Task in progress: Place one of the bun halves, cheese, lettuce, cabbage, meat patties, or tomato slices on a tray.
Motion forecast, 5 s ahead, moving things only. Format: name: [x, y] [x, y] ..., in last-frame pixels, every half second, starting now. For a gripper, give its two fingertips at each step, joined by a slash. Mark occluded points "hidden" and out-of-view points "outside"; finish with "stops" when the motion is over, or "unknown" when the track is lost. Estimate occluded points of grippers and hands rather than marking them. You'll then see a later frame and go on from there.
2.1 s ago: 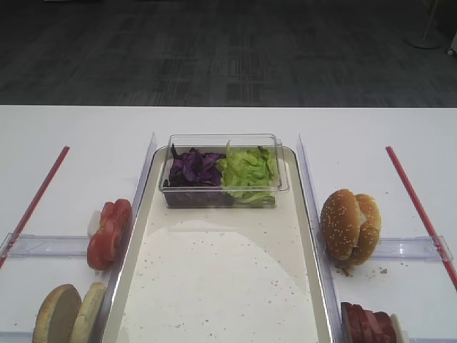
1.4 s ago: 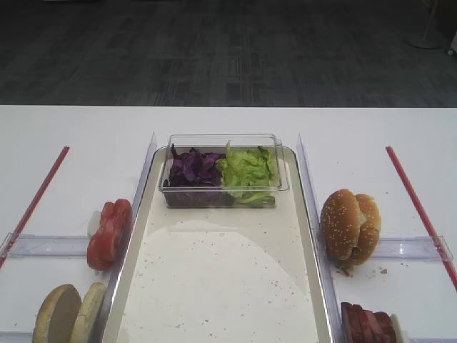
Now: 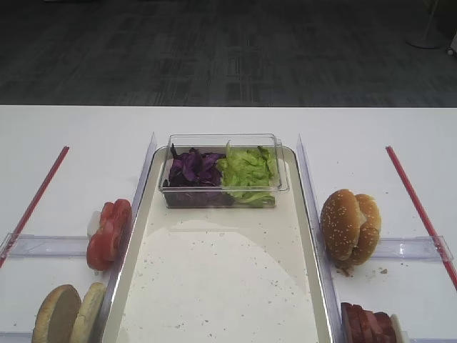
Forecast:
robot's left gripper: outside outside outside outside outside/[32, 277] [26, 296]/[75, 297] [64, 315]/[112, 316] [75, 317]/[121, 319] [81, 312]/[122, 316] [87, 309]/[108, 311] [88, 309]/[94, 310]

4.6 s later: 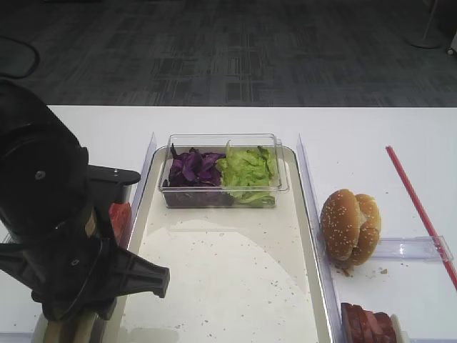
pale bun half: [87, 317] [85, 317] [84, 317] [84, 300] [87, 269] [110, 246] [147, 228] [184, 210] [208, 214] [224, 228] [229, 246]
golden-crusted plain bun half: [64, 320] [63, 320] [62, 321] [68, 324] [82, 327] [89, 328] stops
robot's left gripper: [86, 308]/[105, 310] [88, 309]/[93, 310] [85, 312]/[89, 312] [89, 288]/[93, 288] [86, 238]/[90, 239] [72, 217]/[76, 217] [82, 209]/[86, 209] [172, 191]/[175, 191] [220, 179]/[222, 179] [216, 215]/[218, 214] [224, 228]/[226, 228]

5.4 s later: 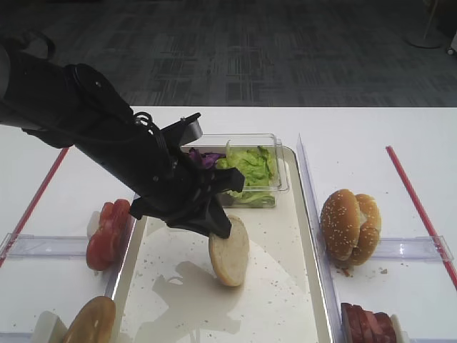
pale bun half: [229, 251] [225, 243] [225, 241] [229, 243] stops
robot's left gripper: [224, 234]/[228, 233] [197, 233]/[230, 223] [196, 234]/[230, 223] [196, 234]/[230, 223] [197, 230]/[230, 219] [199, 198]/[234, 185] [197, 167]/[234, 150] [166, 177]/[205, 167] [86, 200]/[129, 203] [32, 205]/[78, 215] [31, 205]/[78, 215]

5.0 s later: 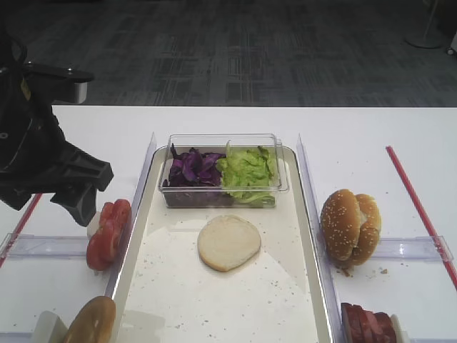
robot's left gripper: [31, 205]/[78, 215] [30, 206]/[77, 216] outside/[45, 209] outside outside outside outside outside outside stops

